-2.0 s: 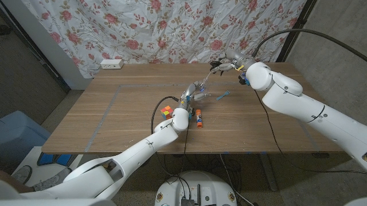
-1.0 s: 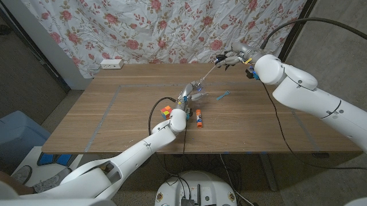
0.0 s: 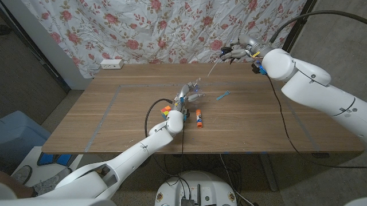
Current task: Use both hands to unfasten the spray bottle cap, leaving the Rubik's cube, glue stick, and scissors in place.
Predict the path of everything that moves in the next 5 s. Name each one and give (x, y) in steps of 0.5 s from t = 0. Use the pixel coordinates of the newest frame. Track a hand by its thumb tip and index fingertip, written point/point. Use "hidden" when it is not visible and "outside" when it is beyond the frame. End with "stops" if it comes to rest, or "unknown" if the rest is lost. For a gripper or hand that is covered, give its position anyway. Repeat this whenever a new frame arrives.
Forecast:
black spray cap with dip tube: (225, 55) (229, 54) (232, 57) (234, 58) (235, 59) (235, 59) (234, 59) stops
left robot hand: (206, 95)/(197, 84) (206, 94)/(198, 85) (208, 95)/(200, 86) (208, 95)/(201, 87) (208, 97)/(202, 89) (208, 98)/(202, 90) (208, 98)/(201, 89) (208, 97)/(201, 88) (207, 98)/(201, 87) stops
right robot hand: (221, 58)/(229, 46) (225, 57)/(234, 45) (228, 60)/(237, 48) (230, 61)/(239, 49) (231, 62)/(240, 50) (231, 62)/(239, 50) (230, 62)/(238, 50) stops

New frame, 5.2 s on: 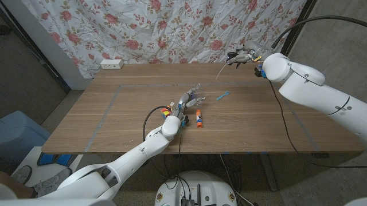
black spray cap with dip tube: (231, 60) (231, 59) (231, 59) (232, 60) (234, 61) (236, 63) (237, 65) (239, 67) (240, 70) (241, 73) (242, 76)
left robot hand: (205, 98)/(200, 85) (205, 98)/(199, 86) (205, 97)/(198, 86) (205, 95)/(197, 85) (204, 92)/(193, 83) (201, 89)/(190, 81) (197, 86)/(186, 78) (189, 84)/(180, 78) (182, 81)/(174, 78) (176, 79)/(170, 77) (171, 79)/(166, 78)
right robot hand: (227, 62)/(236, 50) (227, 62)/(235, 50) (227, 62)/(235, 50) (228, 62)/(237, 50) (230, 64)/(239, 52) (232, 66)/(240, 54) (233, 68)/(241, 55) (234, 70)/(242, 58) (236, 73)/(243, 61) (237, 76)/(243, 65) (239, 79)/(243, 68)

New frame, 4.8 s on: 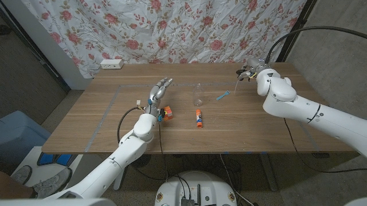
black spray cap with dip tube: (241, 76) (242, 78) (242, 80) (239, 83) (235, 86) (232, 89) (231, 90) (233, 95) (235, 99) stops
left robot hand: (173, 79)/(167, 78) (168, 80)/(163, 79) (165, 80)/(161, 80) (164, 81)/(160, 81) (163, 81)/(160, 81) (162, 81)/(159, 80) (162, 81)/(159, 80) (162, 81)/(159, 81) (161, 81)/(159, 80) (160, 79)/(157, 79) (158, 77)/(156, 78)
right robot hand: (238, 78)/(243, 67) (240, 80)/(243, 70) (240, 82)/(242, 73) (238, 85)/(240, 75) (233, 88)/(236, 79) (229, 91)/(233, 82) (228, 93)/(231, 82) (227, 94)/(230, 84) (224, 94)/(230, 84) (221, 92)/(229, 81) (220, 87)/(227, 77)

